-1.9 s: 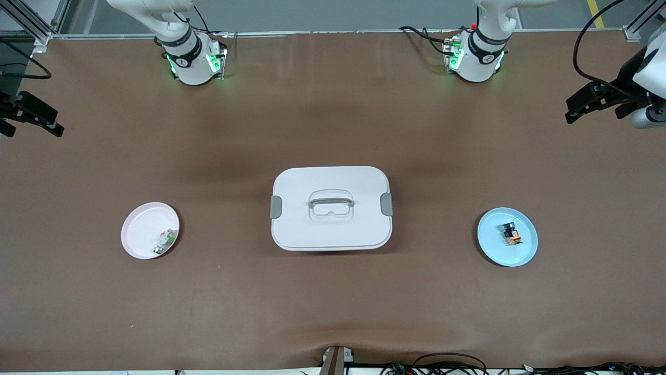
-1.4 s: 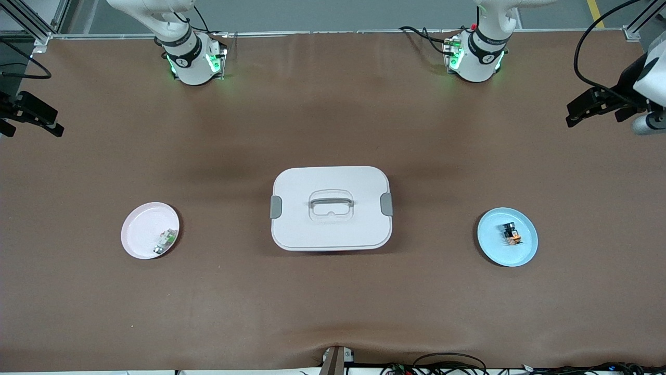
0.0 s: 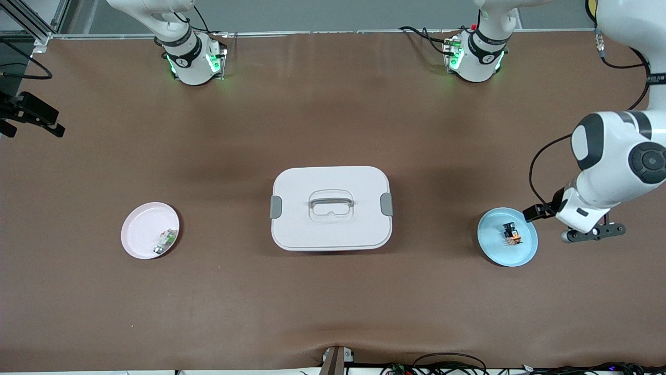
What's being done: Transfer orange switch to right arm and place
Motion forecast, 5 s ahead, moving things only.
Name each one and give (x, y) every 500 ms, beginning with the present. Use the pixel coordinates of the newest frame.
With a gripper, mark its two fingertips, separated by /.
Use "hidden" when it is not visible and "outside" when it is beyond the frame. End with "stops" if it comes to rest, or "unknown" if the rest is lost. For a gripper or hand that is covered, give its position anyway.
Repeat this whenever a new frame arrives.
robot's left gripper: (528, 220)/(560, 215) (519, 236)/(546, 229) (511, 242)/(535, 235) (508, 244)/(531, 239) (509, 241)/(535, 245) (507, 234)/(533, 247) (508, 228)/(532, 249) (509, 225)/(529, 250) (509, 222)/(525, 248) (506, 219)/(520, 245) (504, 219)/(518, 245)

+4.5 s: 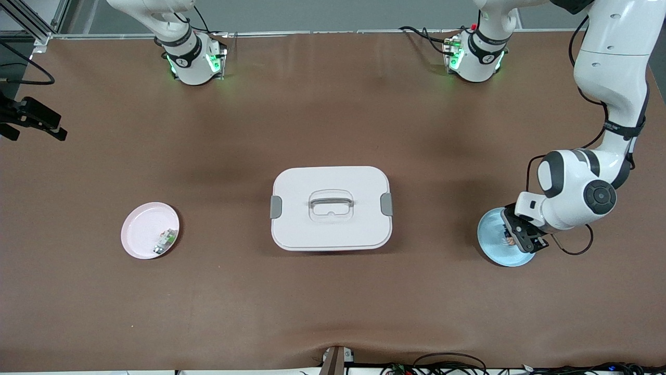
orange and black switch: (511, 233) (511, 233) (511, 233) (511, 234) (509, 237) (497, 240) (471, 225) (426, 207) (392, 196) (367, 186) (351, 175)
robot's left gripper: (506, 219)/(520, 245) (504, 219)/(518, 245) (503, 218)/(517, 244) (504, 222)/(513, 242) (508, 231)/(518, 251) (493, 231)/(503, 253) (464, 218)/(482, 237) (415, 206)/(438, 212) (386, 200)/(408, 193) (358, 193)/(374, 175) (345, 188)/(357, 165)
robot's right gripper: (19, 136)/(63, 137) (19, 136)/(63, 137) (19, 136)/(63, 137) (19, 137)/(63, 137) (20, 137)/(64, 137) (36, 144)/(79, 144) (118, 158)/(154, 153) (158, 172)/(187, 166) (190, 177)/(216, 170) (227, 185)/(248, 177) (251, 194)/(266, 185)

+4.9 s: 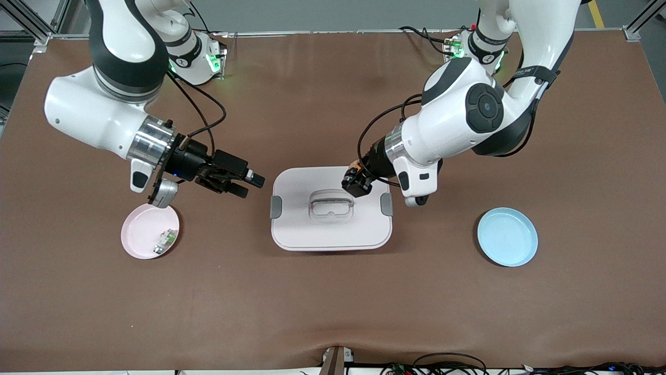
orange and black switch: (352, 176) (349, 173) (346, 169) (344, 168) (343, 167) (343, 167) (344, 167) (345, 168) (346, 169) (342, 172) (335, 178)
robot's left gripper: (345, 187)/(358, 166) (340, 185)/(350, 161) (340, 187)/(349, 163) (339, 186)/(348, 162) (336, 185)/(346, 161) (336, 185)/(346, 161) (336, 187)/(345, 163) (336, 188)/(345, 164) (336, 192)/(348, 160) (340, 194)/(351, 161) (366, 200)/(377, 167)
robot's right gripper: (247, 193)/(263, 184) (275, 191)/(287, 185) (307, 180)/(318, 178) (326, 166)/(338, 165) (336, 159)/(348, 157) (342, 162)/(356, 159) (349, 163)/(358, 161) (349, 165)/(356, 164) (351, 164)/(357, 162) (350, 165)/(356, 164) (341, 170)/(349, 166)

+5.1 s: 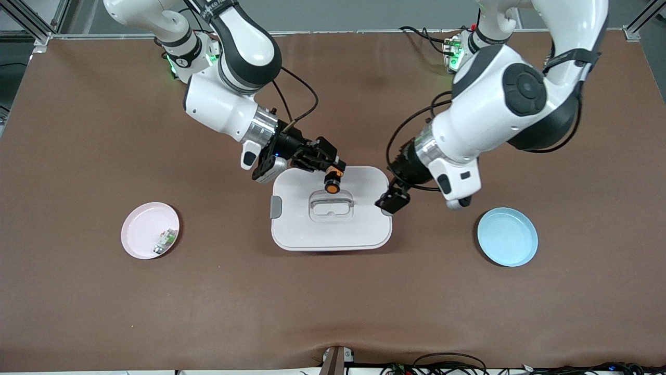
orange and black switch: (333, 179) (273, 180) (214, 180) (157, 183) (105, 189) (102, 207) (114, 225) (132, 237) (141, 240) (144, 239) (146, 237)
robot's left gripper: (378, 204)/(389, 171) (446, 219)/(463, 190) (513, 235)/(537, 212) (574, 216)/(603, 197) (603, 166)/(645, 153) (583, 134)/(629, 126) (578, 139)/(623, 132) (572, 142)/(617, 135) (567, 143)/(611, 136) stops
robot's right gripper: (335, 172)/(344, 167) (296, 179)/(306, 171) (217, 179)/(229, 169) (137, 184)/(149, 172) (83, 193)/(95, 181) (79, 216)/(89, 204) (99, 231)/(108, 219) (119, 243)/(126, 231) (128, 244)/(135, 233) stops

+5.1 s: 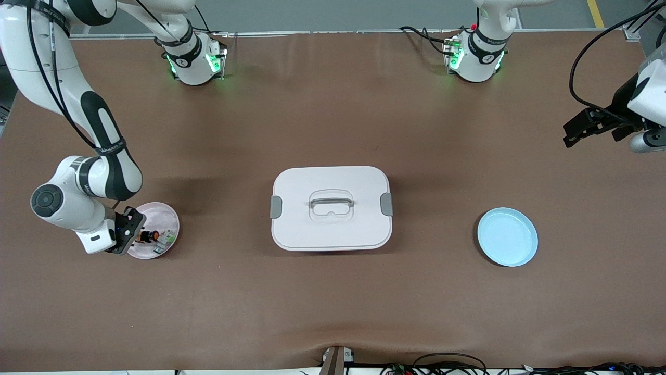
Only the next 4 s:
robot's left gripper: (567, 144)/(612, 138) (569, 144)/(612, 138) (568, 142)/(611, 136) (569, 141)/(613, 135) (575, 140)/(619, 133) (572, 137)/(616, 131) (571, 133)/(616, 130) stops
robot's right gripper: (129, 243)/(139, 228) (117, 244)/(133, 219) (105, 224)/(130, 205) (94, 209)/(126, 203) (67, 194)/(103, 194) (32, 173)/(73, 174) outside/(42, 156) (3, 146)/(47, 148) (11, 125)/(53, 127)

